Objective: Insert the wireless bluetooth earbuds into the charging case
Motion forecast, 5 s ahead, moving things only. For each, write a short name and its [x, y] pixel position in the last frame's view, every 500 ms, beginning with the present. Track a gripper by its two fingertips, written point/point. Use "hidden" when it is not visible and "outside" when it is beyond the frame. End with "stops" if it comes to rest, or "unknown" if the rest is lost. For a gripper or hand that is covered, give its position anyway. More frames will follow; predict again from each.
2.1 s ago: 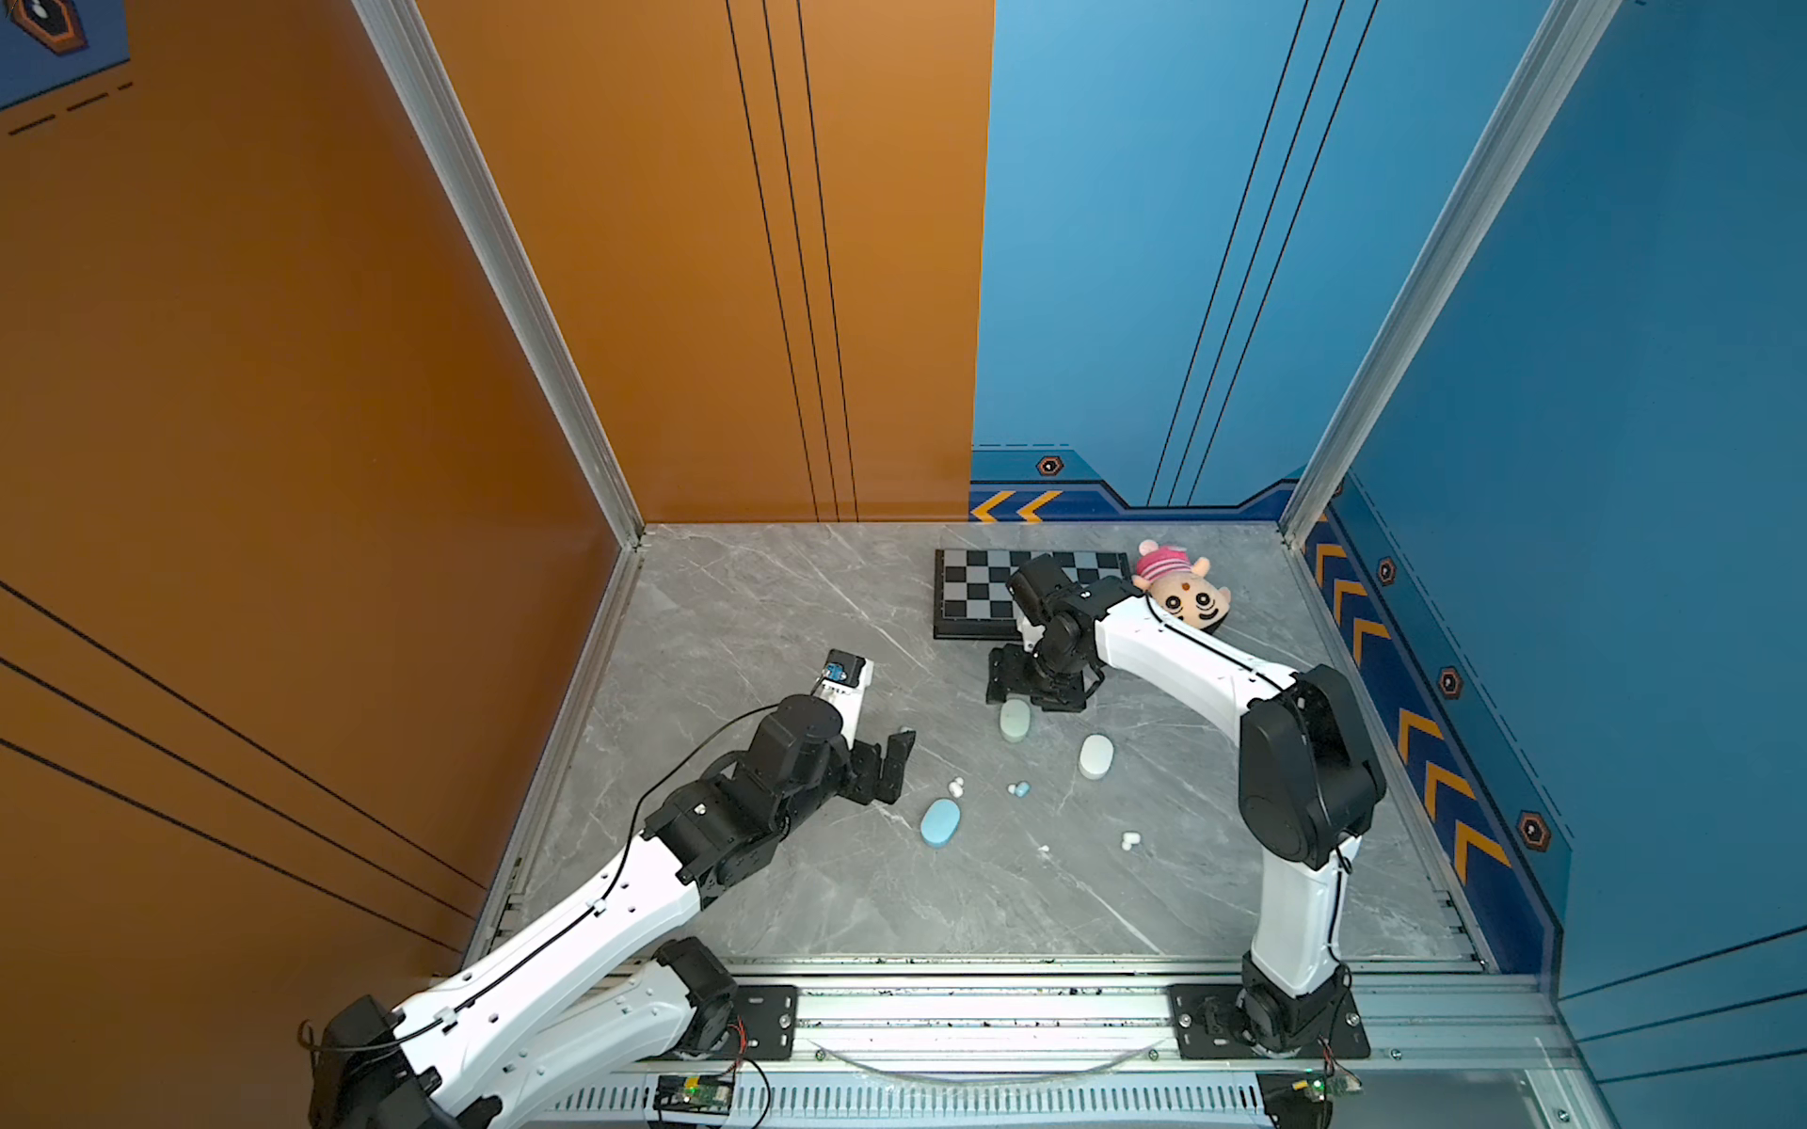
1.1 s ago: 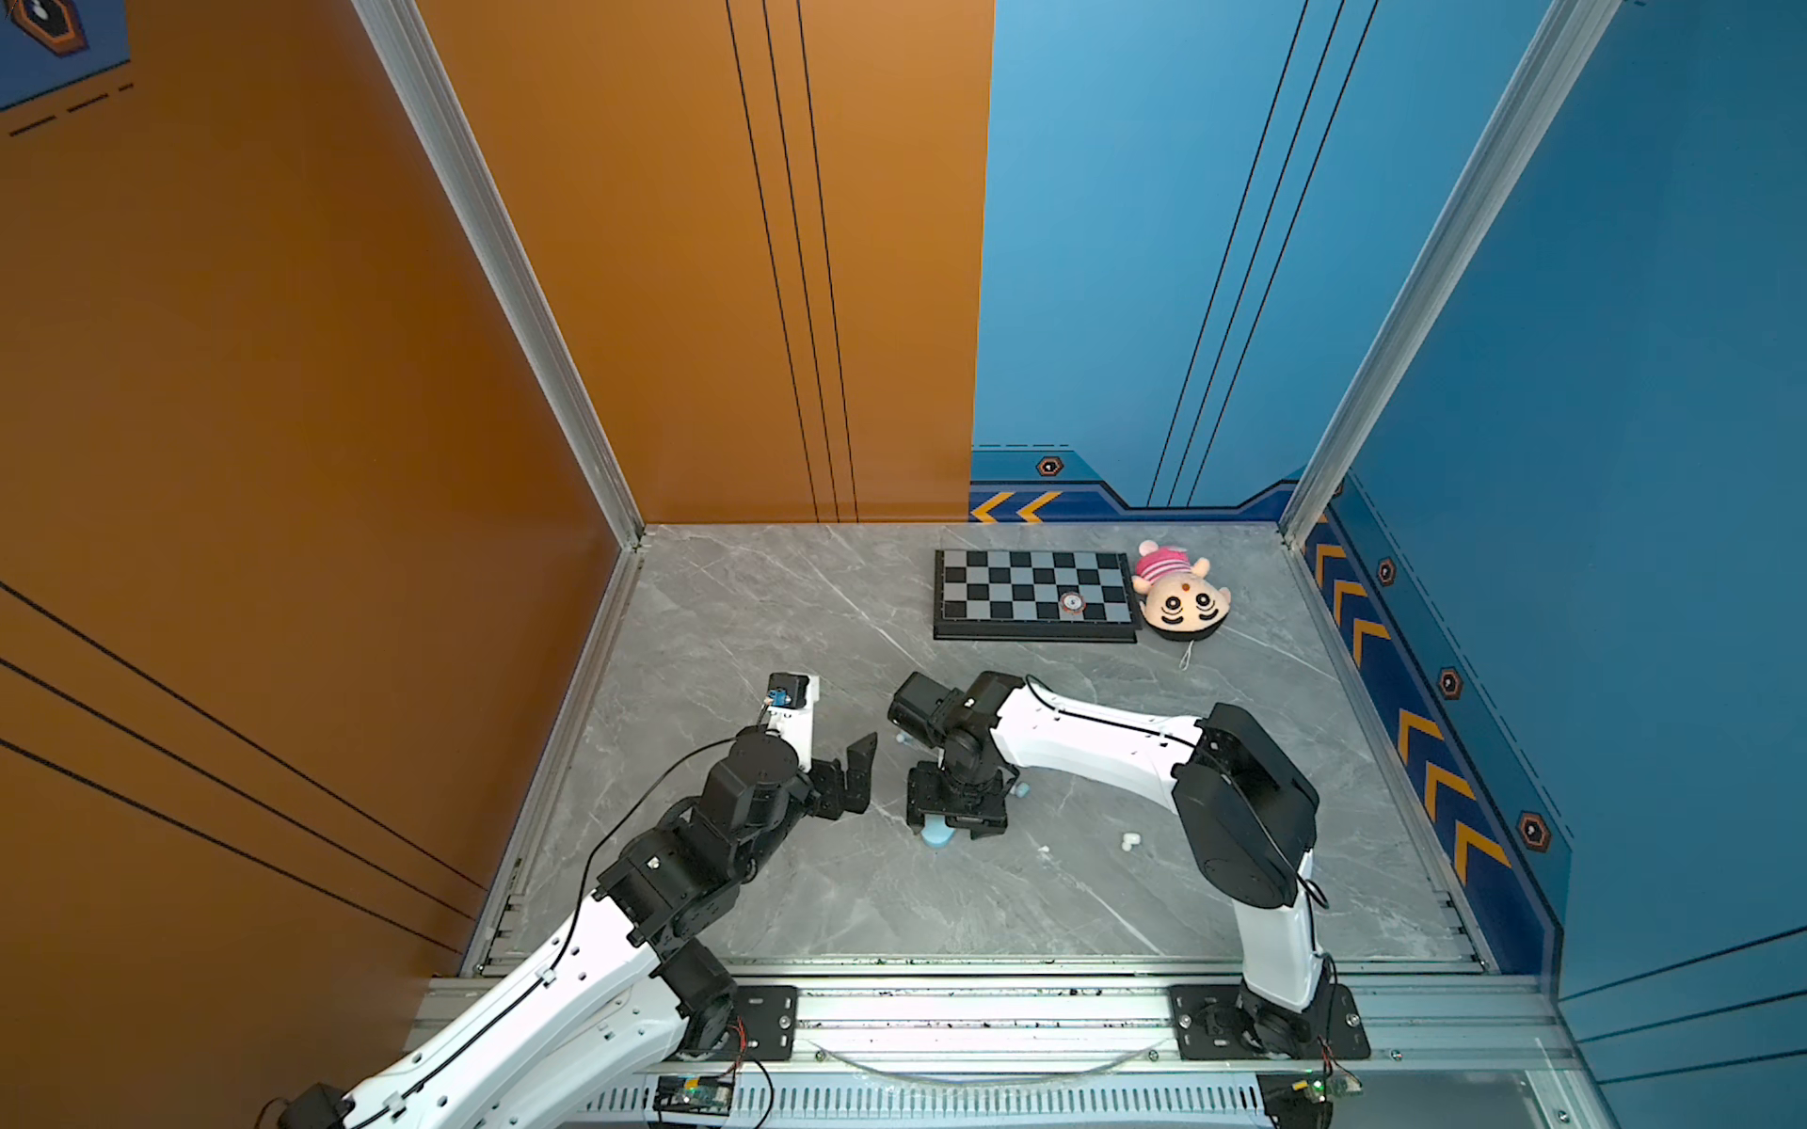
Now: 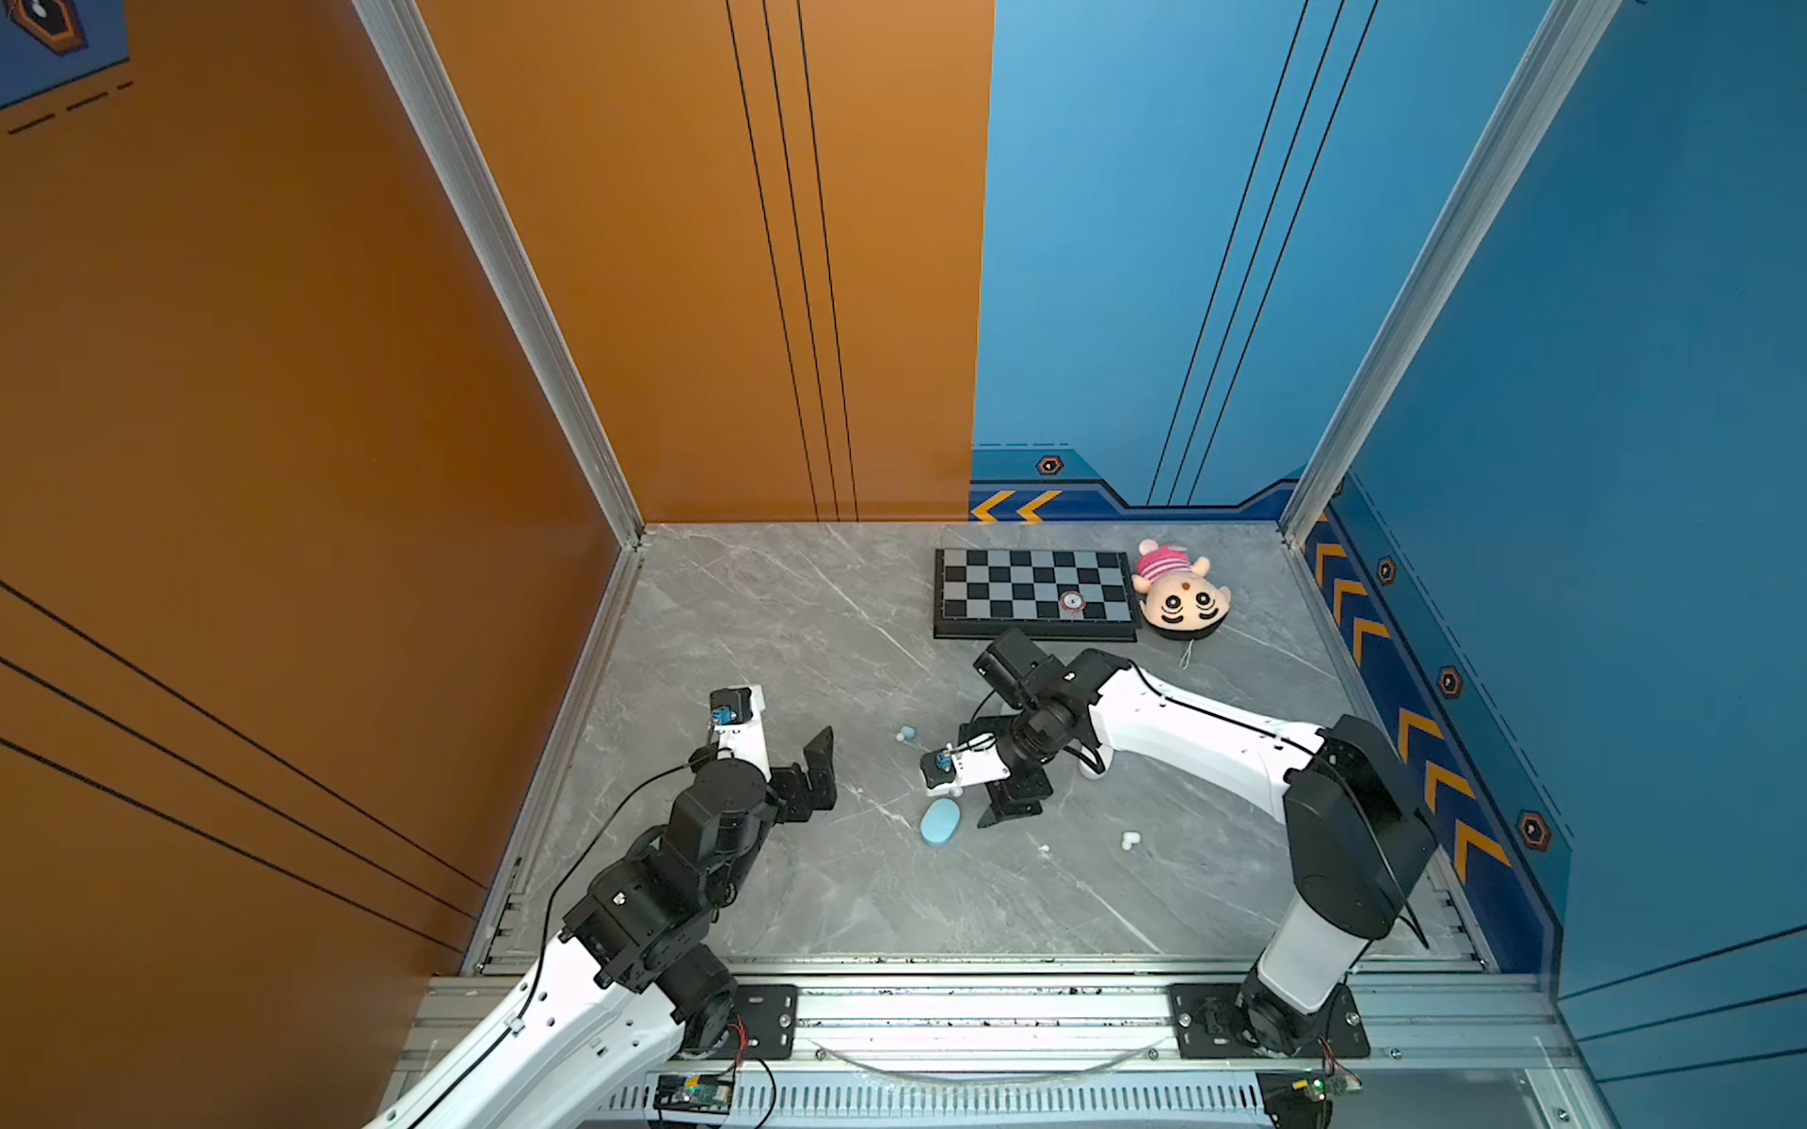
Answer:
blue charging case: [940, 821] [940, 823] [942, 829] [940, 830] [964, 804] [988, 778] [999, 765] stops
robot's left gripper: [752, 735]/[829, 733] [758, 739]/[834, 738] [759, 739]/[836, 738] [766, 739]/[842, 741] [863, 715]/[922, 761] [955, 743]/[988, 808] [973, 747]/[996, 806] [979, 750]/[997, 794] stops
robot's right gripper: [980, 826]/[959, 771] [955, 847]/[928, 805] [953, 841]/[937, 814] [953, 840]/[939, 813] [986, 763]/[982, 732] [1016, 775]/[1010, 742] [1011, 784]/[1003, 751] [1007, 791]/[999, 757] [1007, 793]/[1000, 759] [1009, 791]/[1002, 755] [1014, 780]/[1008, 742]

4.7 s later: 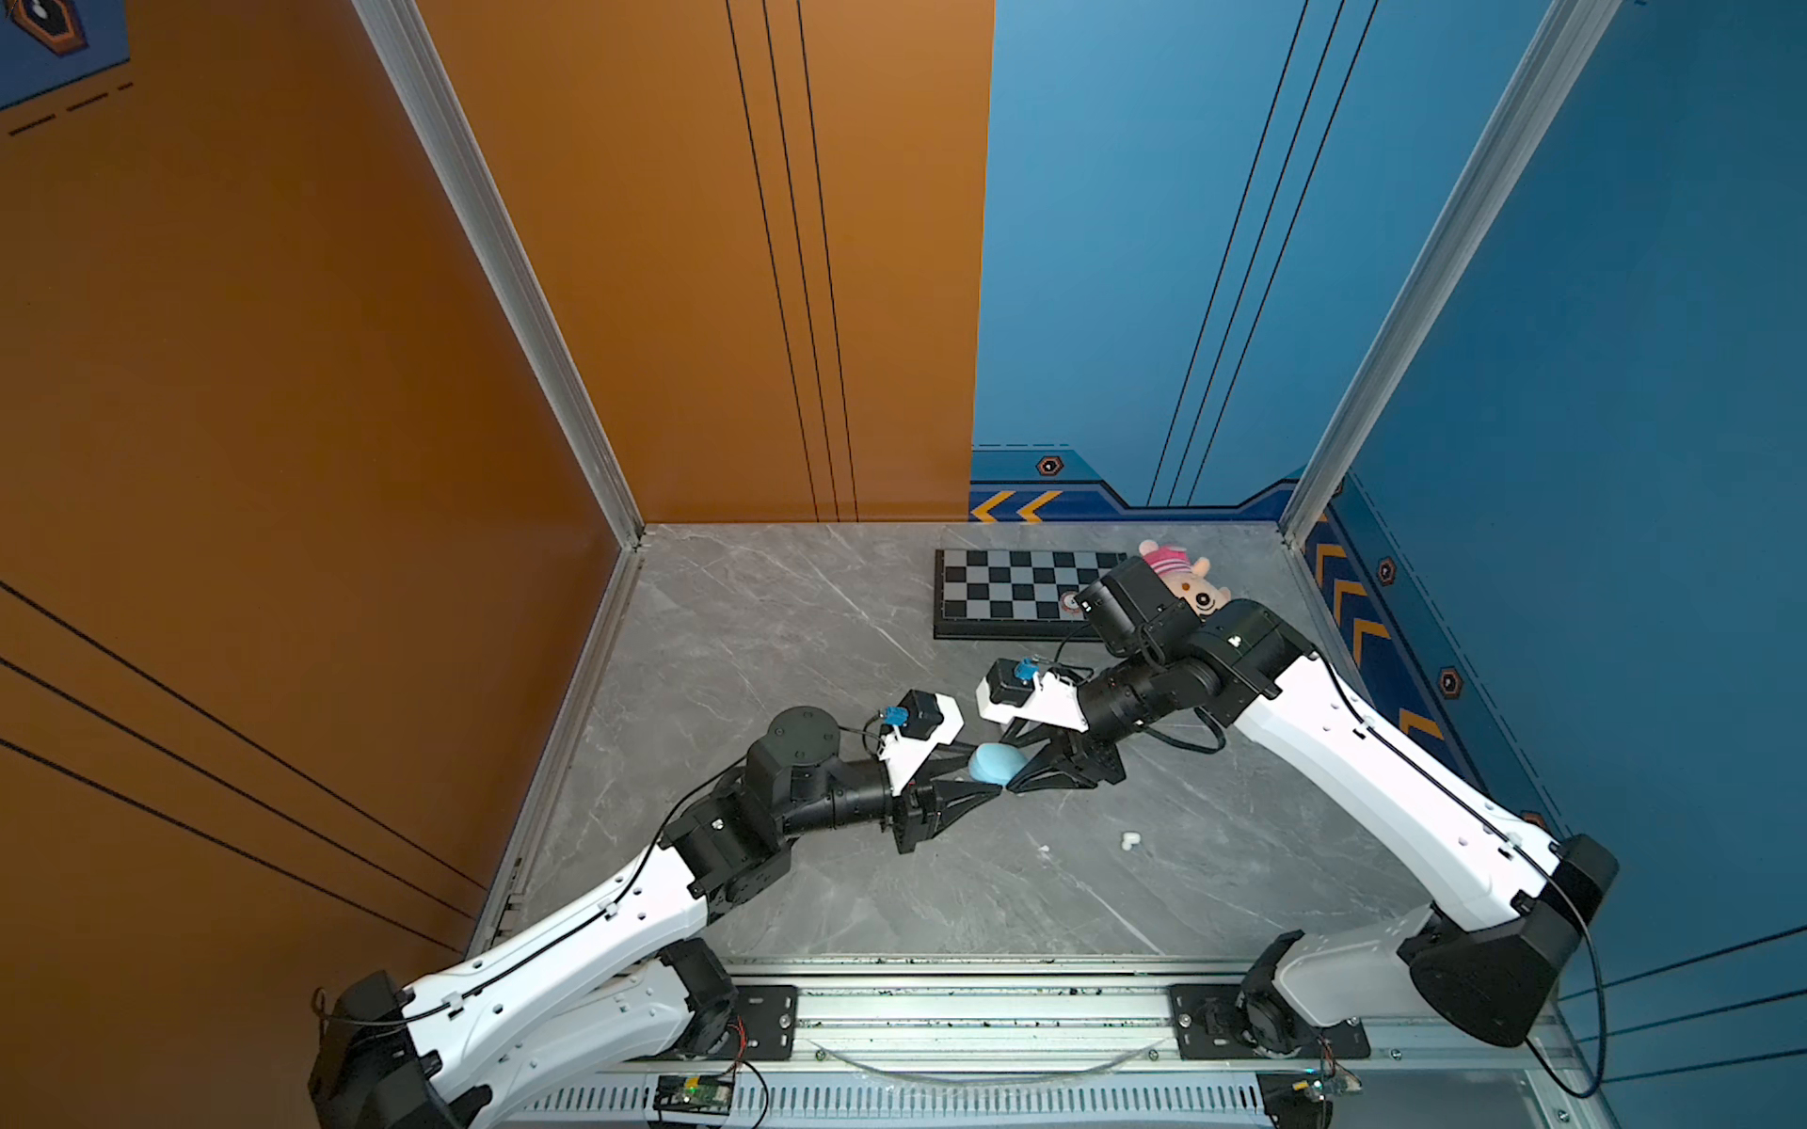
blue charging case: [997, 762] [994, 756] [995, 749] [998, 743] [1001, 735] [1006, 730] [1003, 734] [991, 748] [987, 743] [962, 724] [905, 708]
robot's left gripper: [985, 756]/[997, 787] [983, 751]/[996, 782] [981, 750]/[995, 780] [984, 743]/[998, 773] [987, 743]/[1001, 772] [974, 722]/[1003, 775] [958, 690]/[987, 742] [970, 713]/[984, 741] [975, 721]/[978, 728] [938, 691]/[943, 695] [875, 675]/[881, 678]
robot's right gripper: [1011, 786]/[1004, 749] [1014, 774]/[1010, 737] [1013, 740]/[1014, 703] [1011, 738]/[1013, 705] [1013, 717]/[1014, 710] [1019, 713]/[1019, 708] [1016, 713]/[1016, 707] [1006, 721]/[1006, 716] [1006, 725]/[1006, 719] [1009, 708]/[1040, 621] [1065, 523]/[1111, 538]

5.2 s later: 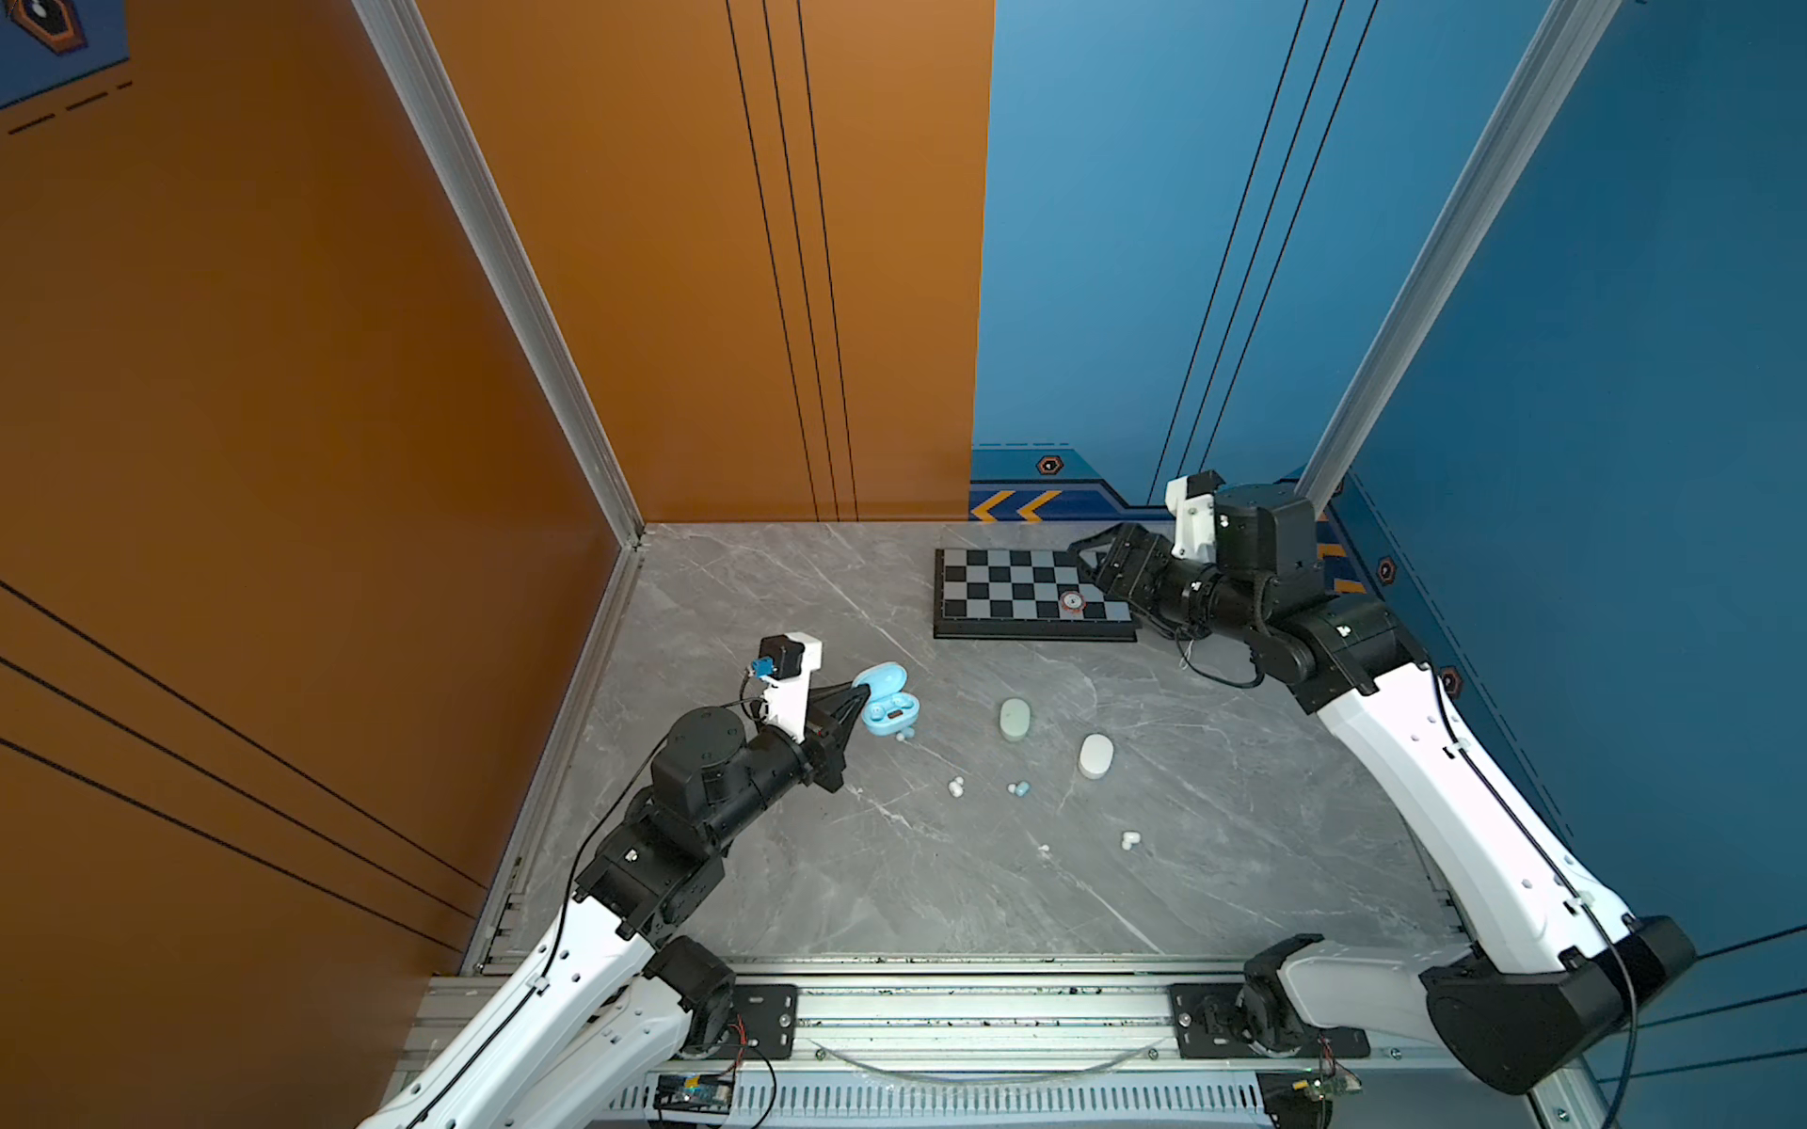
robot's left gripper: [861, 686]/[866, 689] [842, 724]/[848, 726] [842, 721]/[847, 723] [843, 721]/[849, 723] [843, 721]/[848, 723] [838, 718]/[844, 720] [841, 720]/[847, 722] [852, 725]/[857, 727] stops
robot's right gripper: [1069, 553]/[1112, 584] [989, 744]/[1035, 760] [1023, 771]/[1050, 784] [1016, 774]/[1037, 785] [1015, 778]/[1030, 788] [1009, 791]/[1022, 799] [1001, 782]/[1029, 791] [1006, 751]/[1028, 749] [1000, 778]/[1020, 771] stops

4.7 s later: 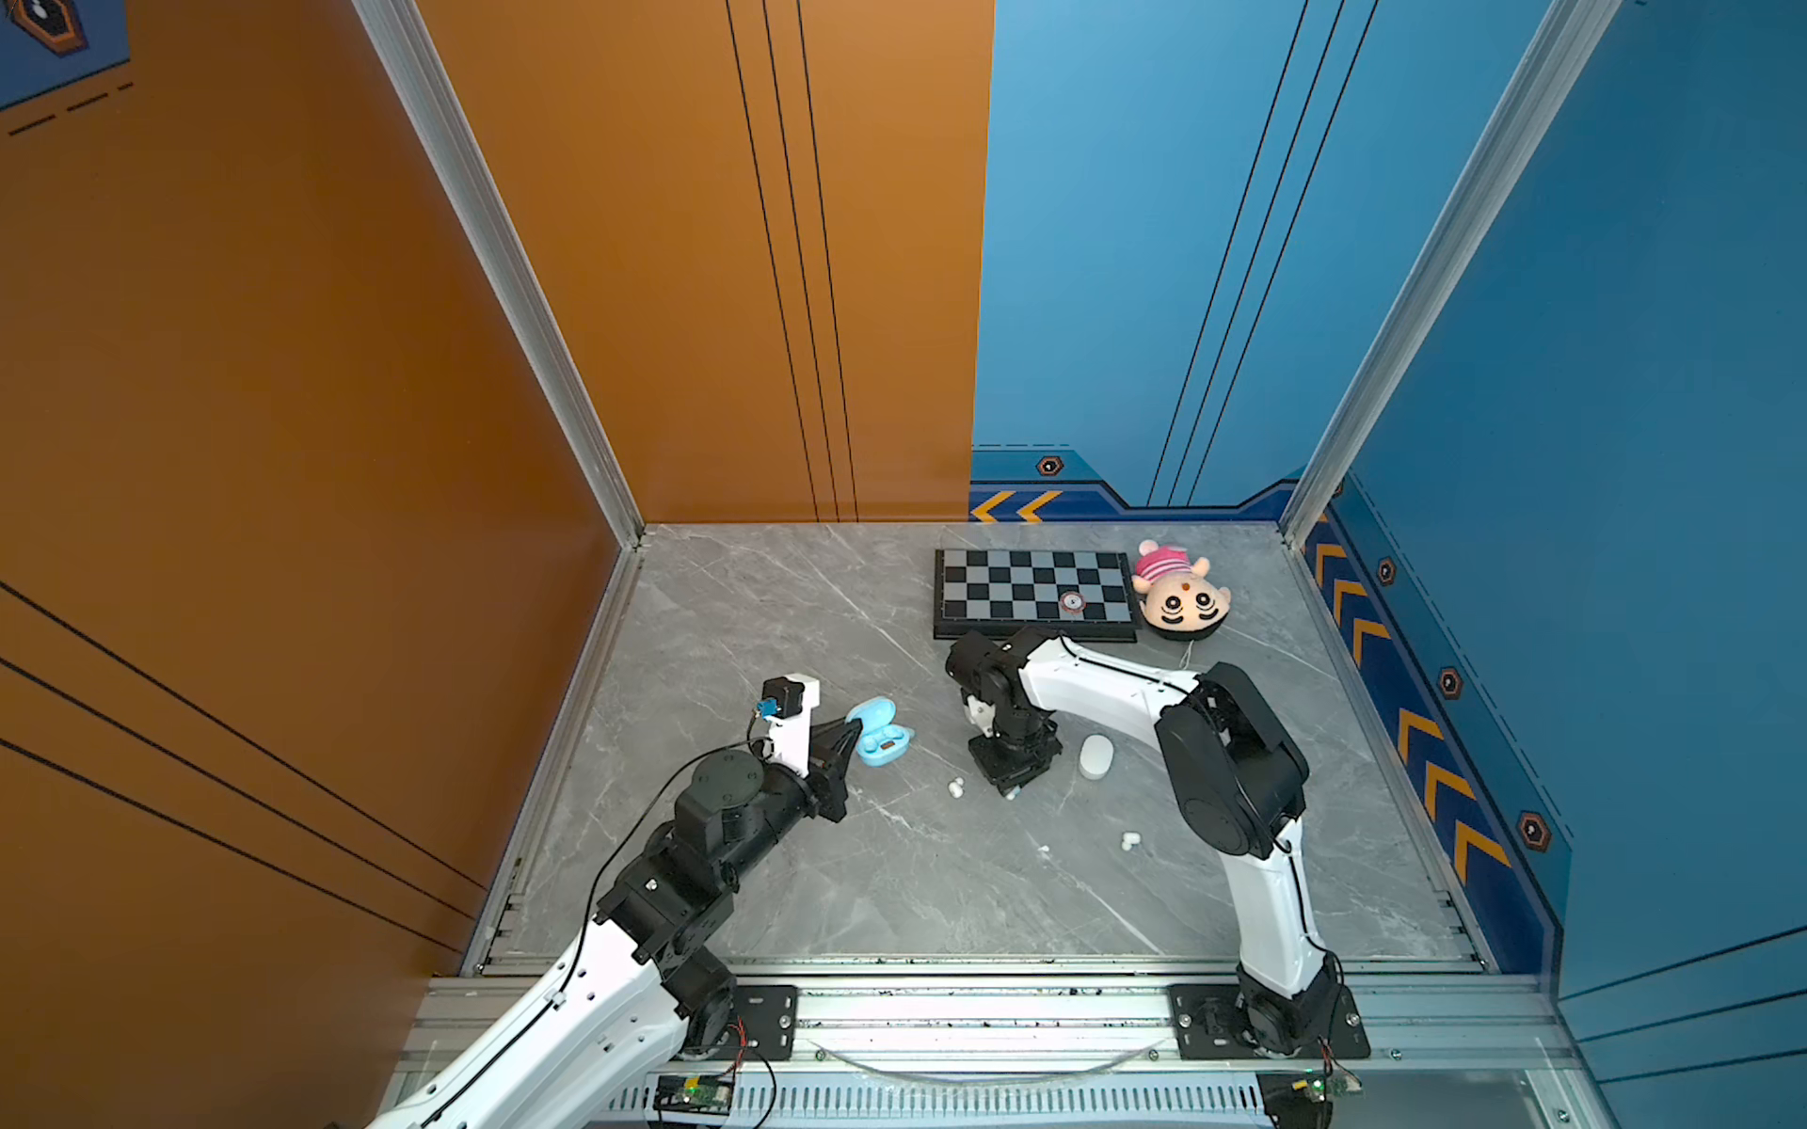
blue charging case: [878, 731] [895, 726] [923, 714] [938, 711] [940, 711] [937, 714] [937, 716] [935, 715] [890, 714] [838, 714] [823, 721]
blue earbud: [1011, 793] [1015, 755] [987, 723] [962, 710] [952, 714] [946, 720] [946, 725] [946, 726] [903, 722] [854, 718] [840, 724]
robot's left gripper: [854, 721]/[860, 723] [870, 717]/[875, 720] [908, 699]/[913, 702] [918, 695]/[923, 699] [918, 695]/[923, 698] [918, 696]/[923, 700] [917, 699]/[922, 703] [916, 699]/[921, 702] [859, 686]/[865, 688] [804, 705]/[811, 707] [796, 716]/[803, 717]
robot's right gripper: [1002, 792]/[1016, 786] [1011, 767]/[1020, 764] [989, 695]/[998, 694] [962, 704]/[971, 703] [953, 701]/[963, 701] [944, 705]/[961, 703] [941, 705]/[958, 704] [939, 704]/[956, 703] [971, 626]/[996, 627] [948, 681]/[972, 699] [901, 721]/[915, 746]

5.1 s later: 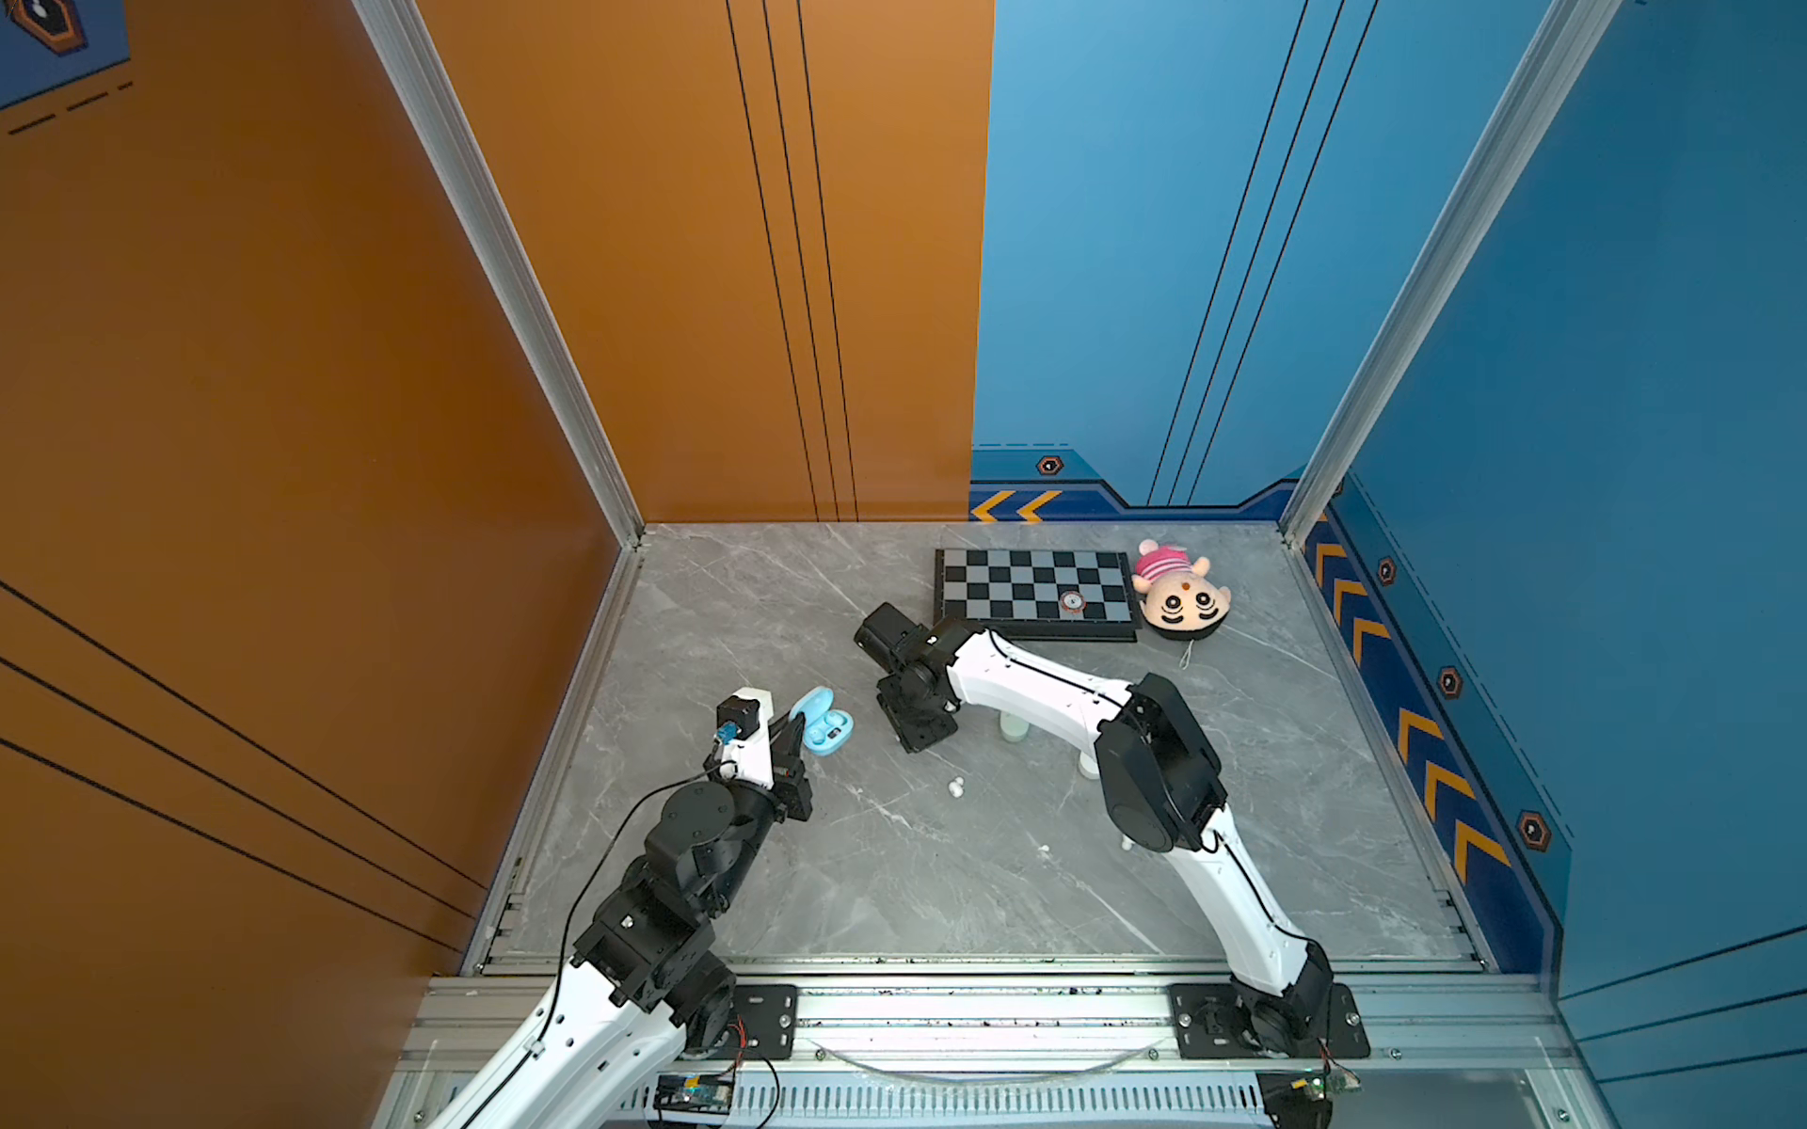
blue charging case: [822, 723] [822, 723] [822, 723] [822, 725] [822, 725] [850, 716] [914, 687] [969, 662] [993, 648] stops
blue earbud: [839, 725] [839, 725] [839, 725] [839, 728] [839, 731] [866, 723] [928, 700] [983, 678] hidden hidden hidden
blue earbud: hidden hidden hidden hidden hidden [952, 708] [996, 663] stops
robot's left gripper: [796, 716]/[803, 717] [796, 716]/[803, 718] [796, 717]/[803, 718] [796, 718]/[803, 719] [796, 719]/[802, 720] [823, 712]/[829, 714] [907, 663]/[913, 665] [963, 632]/[968, 636] [974, 632]/[979, 636] stops
robot's right gripper: [897, 718]/[910, 743] [899, 721]/[911, 744] [900, 717]/[910, 735] [903, 724]/[911, 736] [905, 727]/[910, 733] [947, 689]/[953, 693] [1002, 640]/[1009, 643] [1005, 648]/[1010, 650] [985, 649]/[990, 650] stops

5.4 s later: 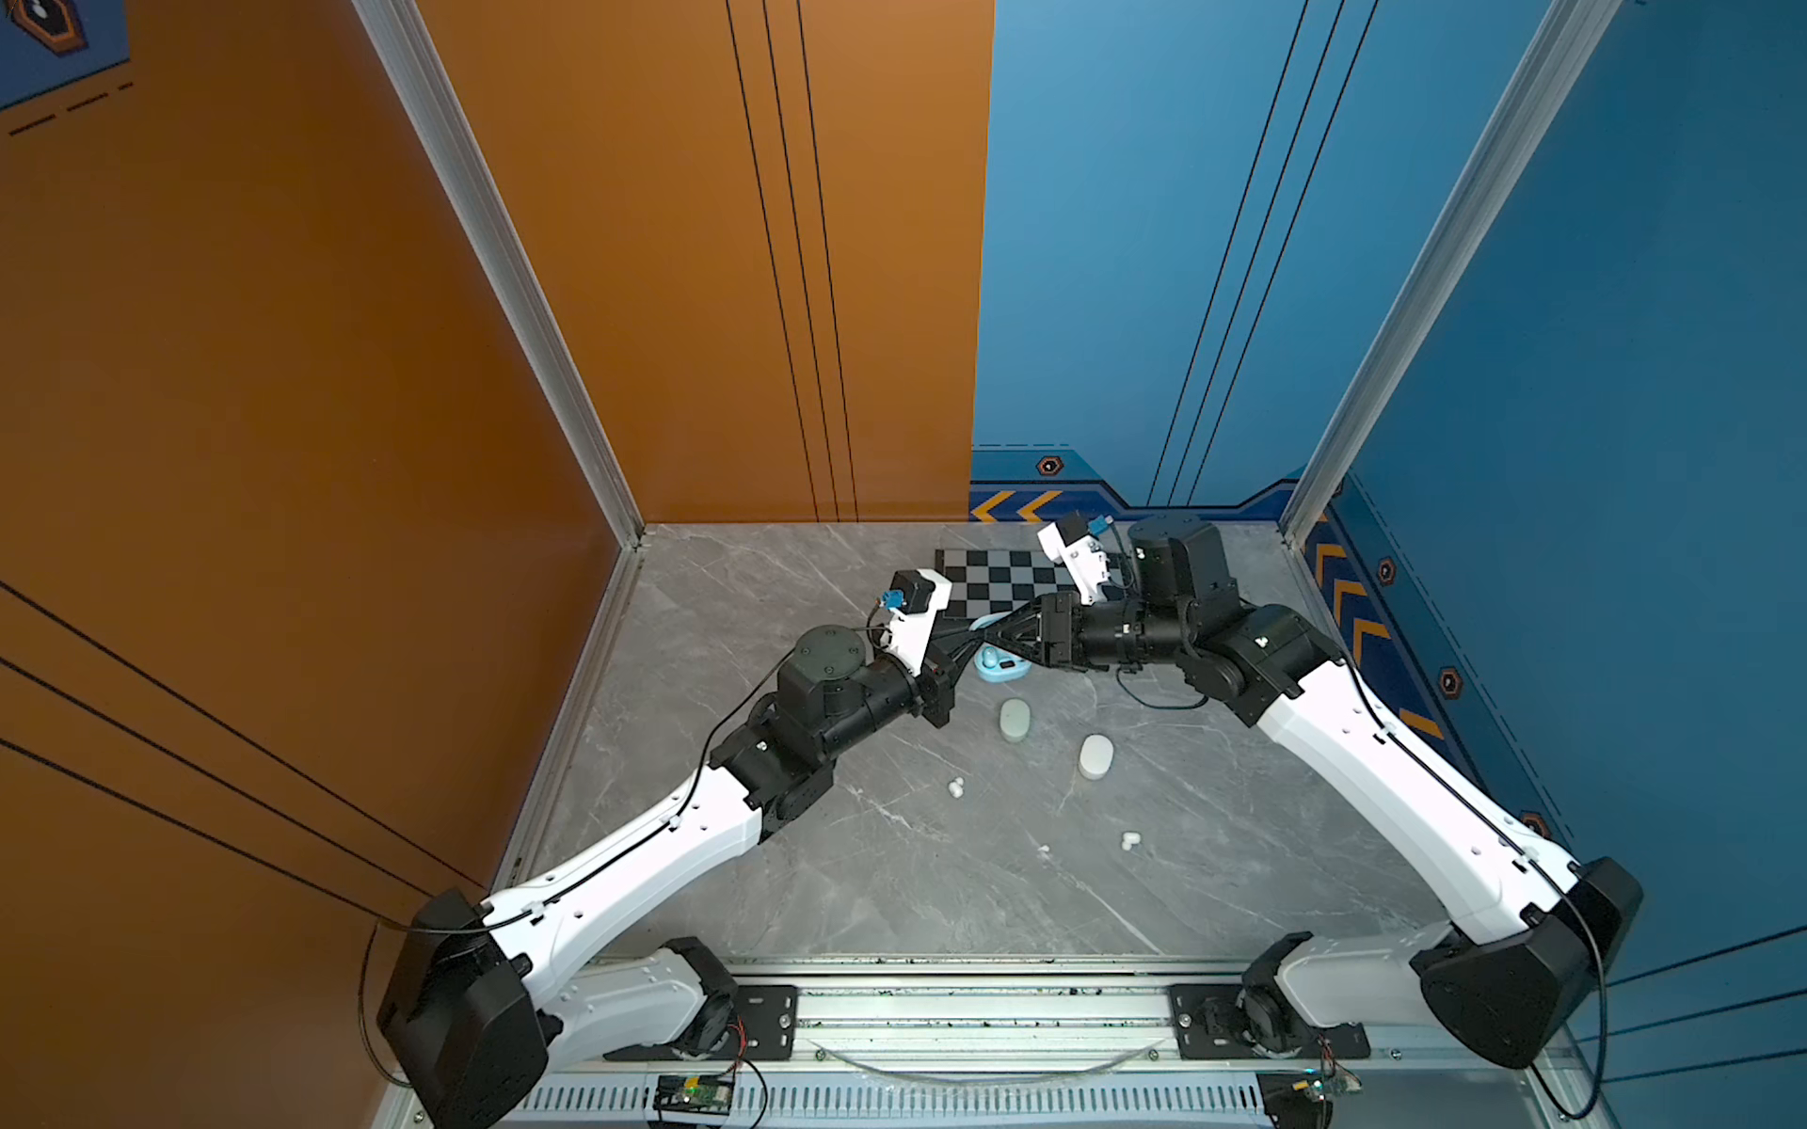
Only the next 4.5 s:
blue charging case: [1002, 649] [1012, 659] [1035, 721] [1052, 774] [1057, 791] stops
blue earbud: [1014, 666] [1026, 674] [1047, 735] [1063, 788] [1068, 804] stops
blue earbud: [994, 666] [1004, 674] [1025, 735] [1042, 788] [1048, 804] stops
robot's left gripper: [980, 630]/[985, 634] [981, 628]/[986, 632] [1029, 701]/[1033, 706] [1049, 765]/[1053, 769] [1045, 774]/[1049, 778] [1049, 775]/[1053, 779] [1047, 771]/[1063, 786] [1000, 679]/[1058, 737] [849, 718]/[916, 734] [846, 730]/[912, 740]
robot's right gripper: [986, 634]/[1002, 638] [1023, 585]/[1041, 592] [1104, 625]/[1130, 647] [1129, 673]/[1156, 701] [1128, 676]/[1154, 704] [1119, 674]/[1146, 702] [1119, 674]/[1145, 702] [1110, 704]/[1168, 731] [1071, 736]/[1137, 739] [1059, 764]/[1122, 760]

